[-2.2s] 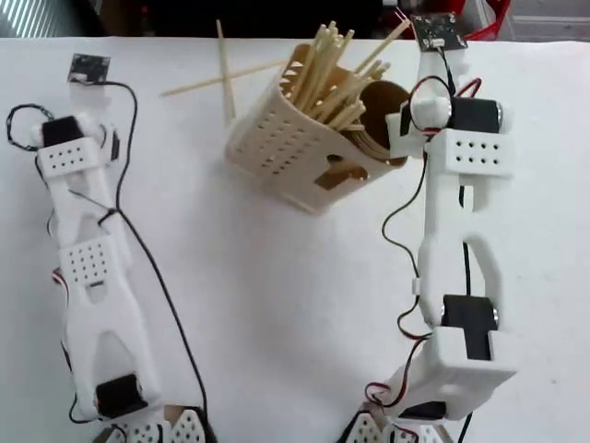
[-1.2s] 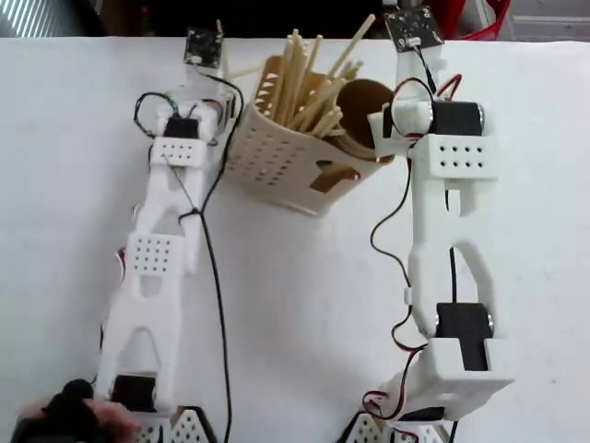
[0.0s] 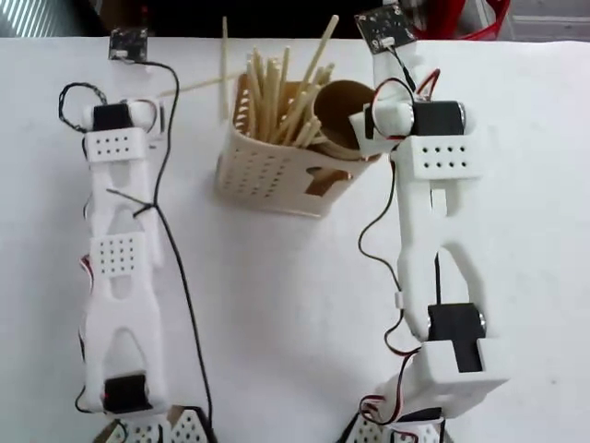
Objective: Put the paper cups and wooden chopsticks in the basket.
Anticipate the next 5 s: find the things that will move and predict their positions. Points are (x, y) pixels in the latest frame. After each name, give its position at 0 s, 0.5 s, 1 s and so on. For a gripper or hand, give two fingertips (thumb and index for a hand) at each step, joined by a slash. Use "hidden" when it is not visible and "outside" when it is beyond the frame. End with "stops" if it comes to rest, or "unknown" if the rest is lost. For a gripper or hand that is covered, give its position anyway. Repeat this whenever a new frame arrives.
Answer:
beige plastic basket: (289, 147) (299, 143) (306, 139) (294, 146) (274, 164) (269, 171) (267, 176) (266, 172) (265, 165) stops
stacked brown paper cups: (343, 120) (359, 121) (370, 122) (351, 123) (313, 130) (305, 140) (304, 150) (301, 142) (297, 128) (296, 119) (296, 118)
wooden chopstick: (225, 70) (224, 70) (217, 69) (166, 85) hidden hidden (86, 242) (102, 251) stops
bundle of wooden chopsticks: (279, 113) (298, 106) (310, 101) (289, 112) (246, 142) (237, 157) (236, 168) (233, 159) (230, 145) (229, 138) (229, 138)
left gripper: (138, 116)/(160, 113) (180, 109)/(201, 111) (198, 107)/(213, 110) (155, 118)/(162, 118) (42, 155)/(49, 151) (6, 226)/(10, 227) (15, 285)/(25, 294) (34, 269)/(51, 282) (45, 248)/(64, 263) (50, 241)/(69, 254) (60, 226)/(80, 239)
right gripper: (363, 130)/(373, 136) (377, 132)/(388, 137) (387, 133)/(398, 138) (370, 134)/(380, 138) (335, 138)/(345, 141) (326, 146)/(336, 148) (322, 156)/(333, 158) (316, 148)/(329, 147) (309, 134)/(326, 129) (307, 122)/(332, 112) (317, 136)/(342, 124)
human hand on the left: outside (100, 434)/(78, 428) (127, 430)/(103, 426) outside outside outside outside outside outside outside outside

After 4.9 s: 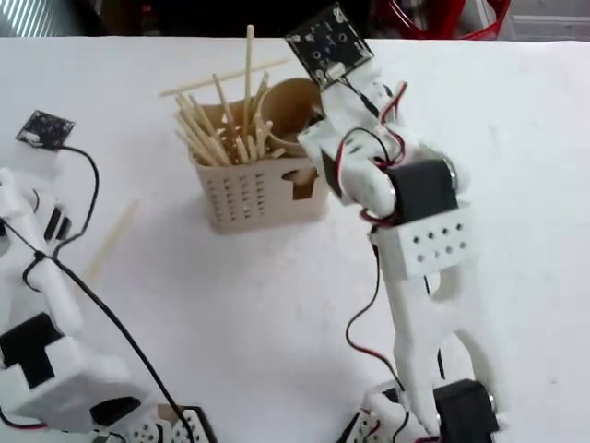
wooden chopstick: (104, 251) (104, 251) (104, 251) (104, 251) hidden hidden hidden (198, 51) (206, 102) (205, 118) (205, 118)
left gripper: (55, 226)/(76, 239) (80, 225)/(98, 238) (96, 233)/(111, 245) (104, 241)/(116, 250) (84, 183)/(92, 187) (45, 90)/(55, 92) (145, 14)/(155, 15) (189, 38)/(199, 39) (175, 69)/(203, 74) (115, 126)/(142, 131) (105, 224)/(127, 223)
right gripper: (312, 119)/(337, 108) (339, 204)/(362, 190) (348, 258)/(368, 244) (353, 280)/(371, 266) (352, 283)/(369, 269) (350, 289)/(366, 276) (348, 291)/(364, 278) (348, 292)/(363, 279) (353, 288)/(368, 276) (366, 284)/(380, 274) (371, 303)/(383, 296)

